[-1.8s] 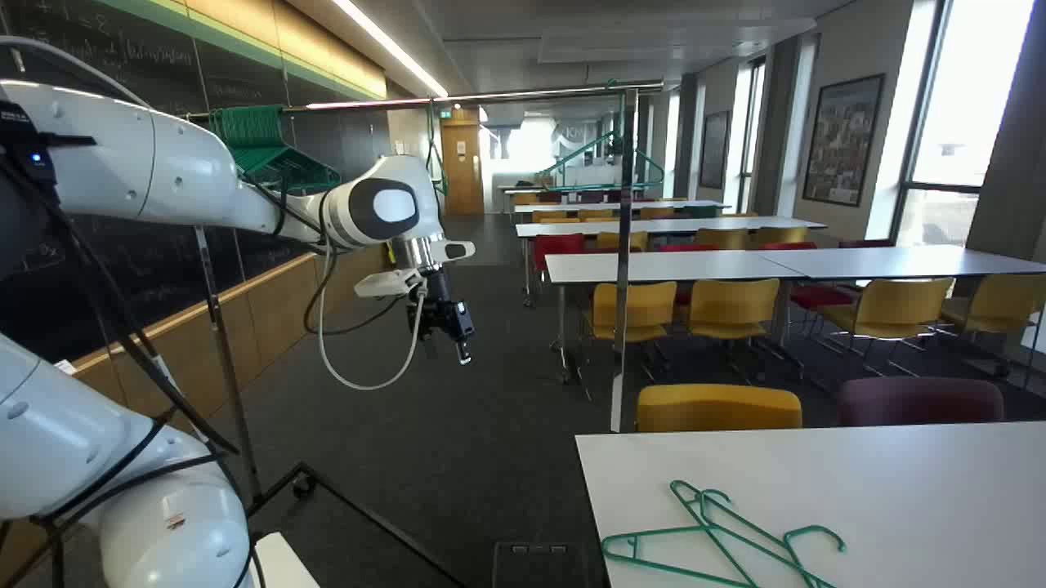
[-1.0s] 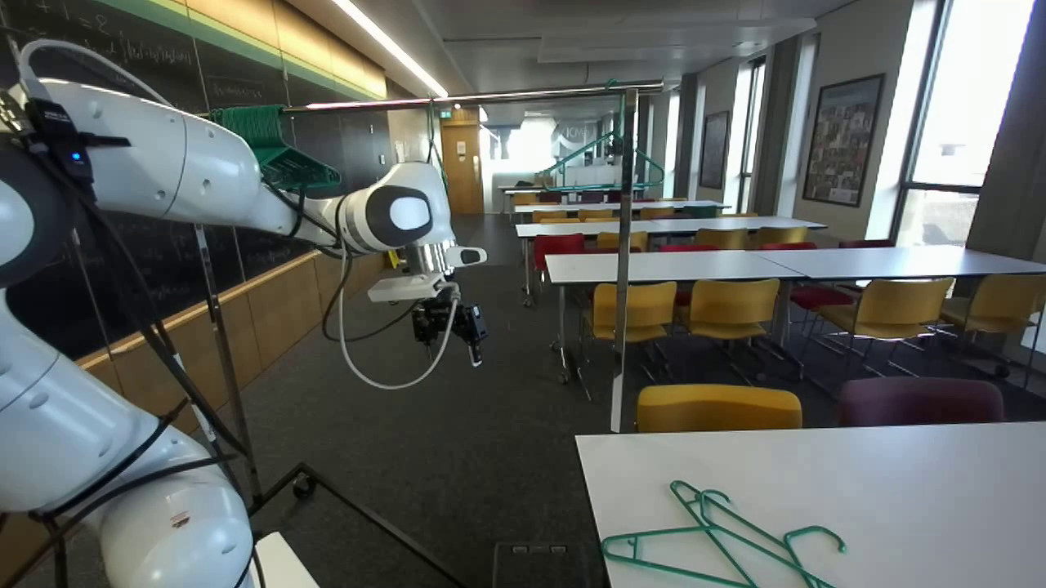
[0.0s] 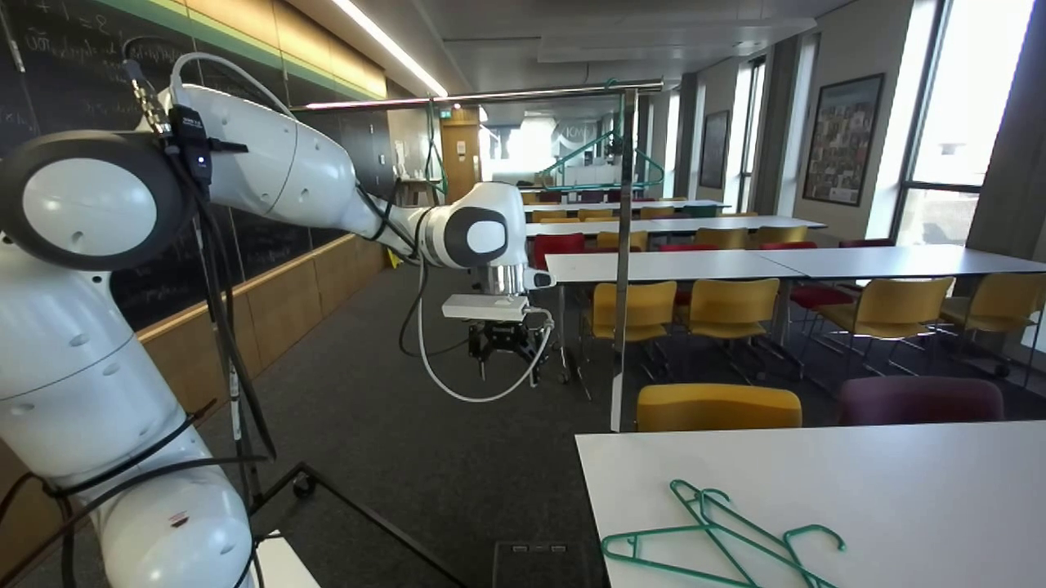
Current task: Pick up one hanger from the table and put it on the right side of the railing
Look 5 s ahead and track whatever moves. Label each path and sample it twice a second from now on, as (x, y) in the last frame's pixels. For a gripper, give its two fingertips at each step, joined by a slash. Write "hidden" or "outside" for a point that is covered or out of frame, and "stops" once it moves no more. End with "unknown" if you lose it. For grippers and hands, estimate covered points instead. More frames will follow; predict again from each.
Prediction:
gripper: (534, 385)/(491, 381) (553, 382)/(510, 378) (595, 400)/(554, 390) (612, 417)/(571, 404) (612, 416)/(571, 404) (607, 446)/(564, 435) (620, 495)/(576, 485) (626, 524)/(582, 514) (622, 527)/(578, 516) stops

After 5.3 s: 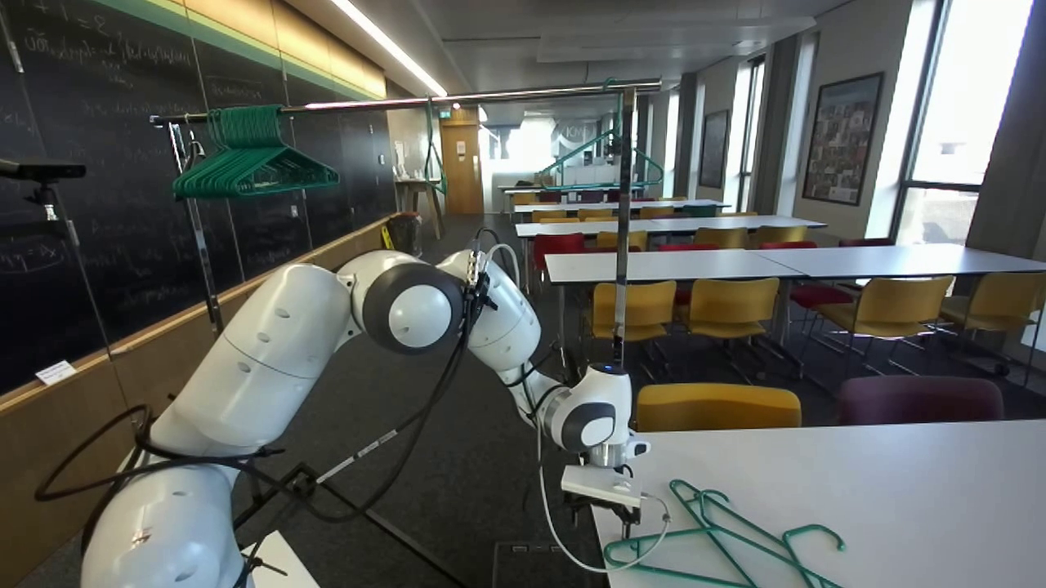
gripper: (623, 536)/(580, 526) (623, 529)/(580, 520) (619, 541)/(574, 531) (616, 556)/(570, 544) (618, 556)/(572, 544) (619, 557)/(573, 545) (624, 553)/(578, 544) (624, 550)/(579, 541) (614, 551)/(589, 546) stops

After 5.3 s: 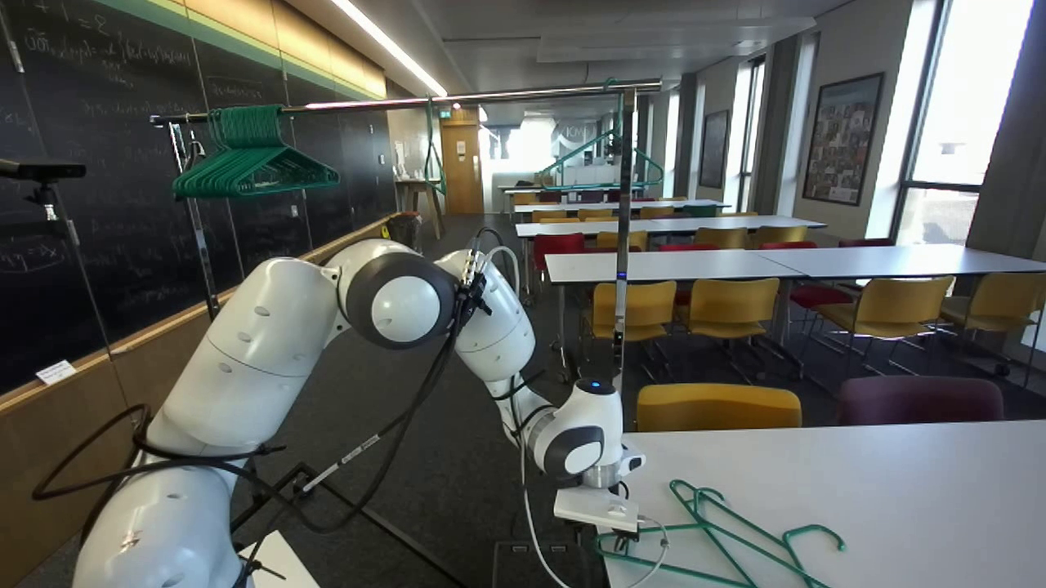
green plastic hanger: (706, 549) (709, 549) (711, 549) (713, 545) (706, 518) (656, 465) (592, 403) (561, 376) (540, 377) (519, 380) (510, 357)
gripper: (618, 551)/(583, 544) (623, 548)/(579, 539) (614, 546)/(596, 543) (606, 544)/(598, 543) (600, 531)/(592, 530) (551, 492)/(543, 494) (512, 443)/(505, 446) (486, 415)/(479, 417) (488, 425)/(481, 427) (459, 427)/(452, 429) (438, 388)/(432, 391)

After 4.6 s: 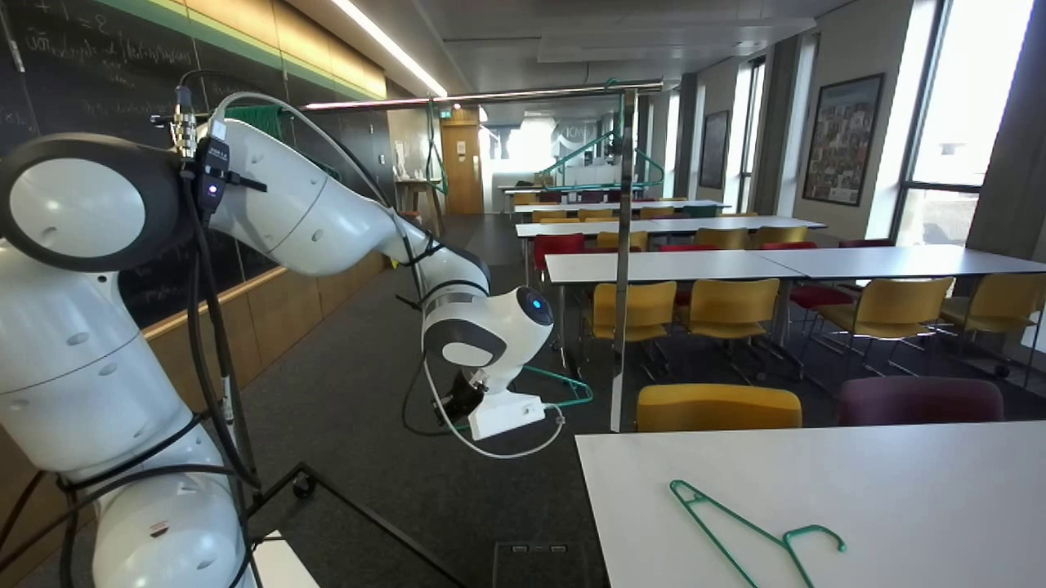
green plastic hanger: (515, 381) (509, 351) (506, 322) (520, 300) (512, 282) (492, 255) (470, 233) (454, 217) (455, 192) (463, 162) (465, 148)
gripper: (451, 424)/(444, 426) (440, 377)/(434, 380) (461, 347)/(456, 348) (478, 347)/(474, 349) (472, 330)/(469, 333) (459, 309)/(456, 313) (435, 294)/(432, 299) (415, 285)/(413, 289) (414, 258)/(410, 262) (422, 222)/(418, 224) (420, 207)/(416, 209)

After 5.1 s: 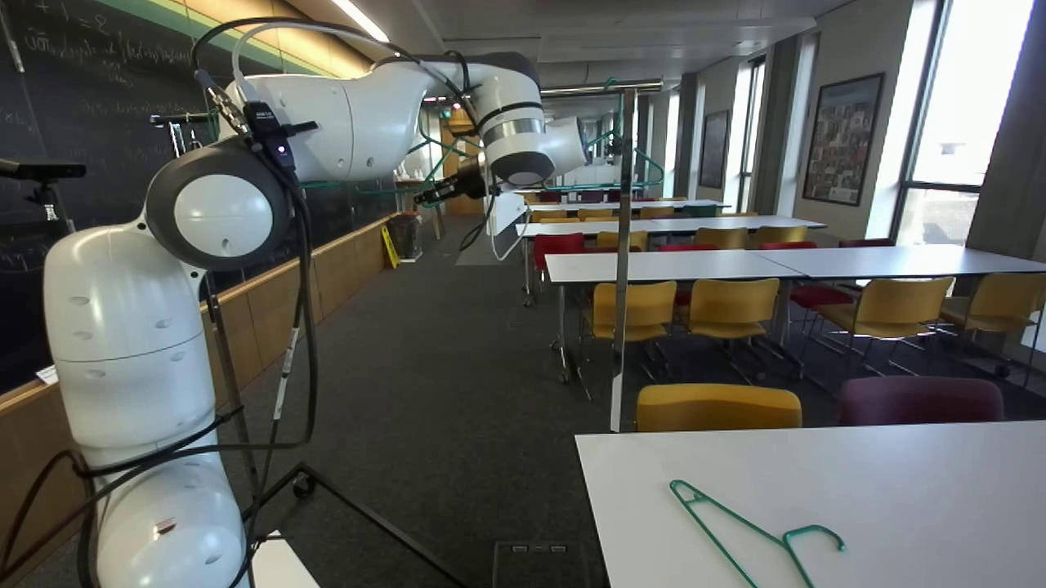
green plastic hanger: (466, 144) (469, 126) (478, 118) (494, 130) (501, 136) (512, 149) (525, 152) (537, 149) (546, 145) stops
gripper: (420, 201)/(416, 203) (422, 178)/(417, 179) (428, 165)/(422, 164) (438, 166)/(433, 164) (447, 173)/(432, 166) (488, 200)/(454, 195) (515, 205)/(477, 208) (517, 199)/(480, 213) (516, 198)/(484, 218) (514, 208)/(483, 229) (526, 205)/(495, 226)

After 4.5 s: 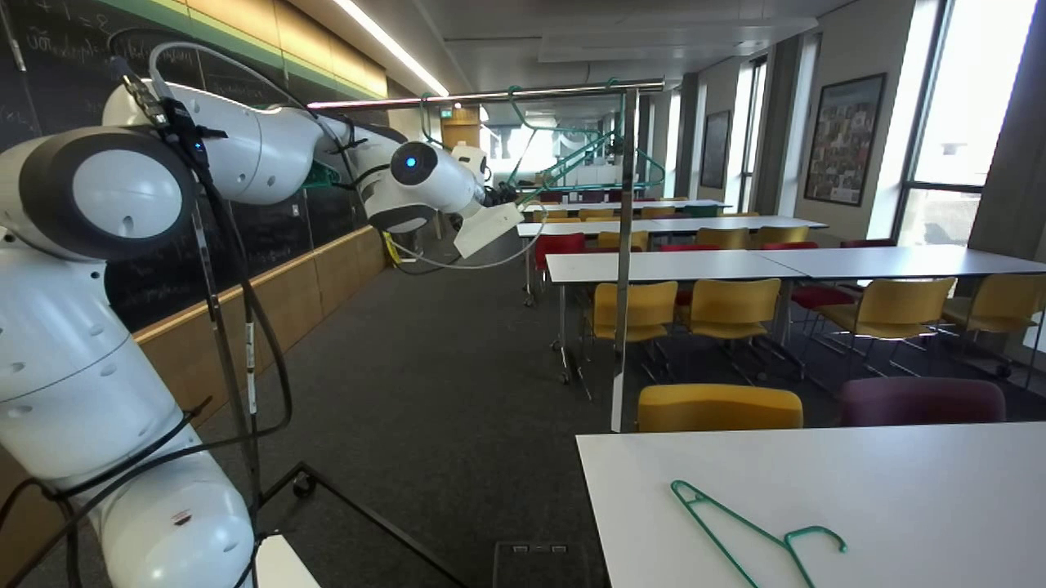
green plastic hanger: (547, 145) (551, 145) (554, 144) (556, 144) (559, 144) (562, 145) (559, 140) (568, 142) (605, 144) stops
gripper: (514, 207)/(482, 229) (525, 206)/(493, 227) (529, 200)/(496, 220) (526, 208)/(494, 229) (522, 208)/(489, 229) (520, 205)/(488, 226) (503, 157)/(474, 182) (509, 153)/(480, 176) (543, 153)/(512, 177) (564, 175)/(537, 202) (574, 185)/(550, 216)

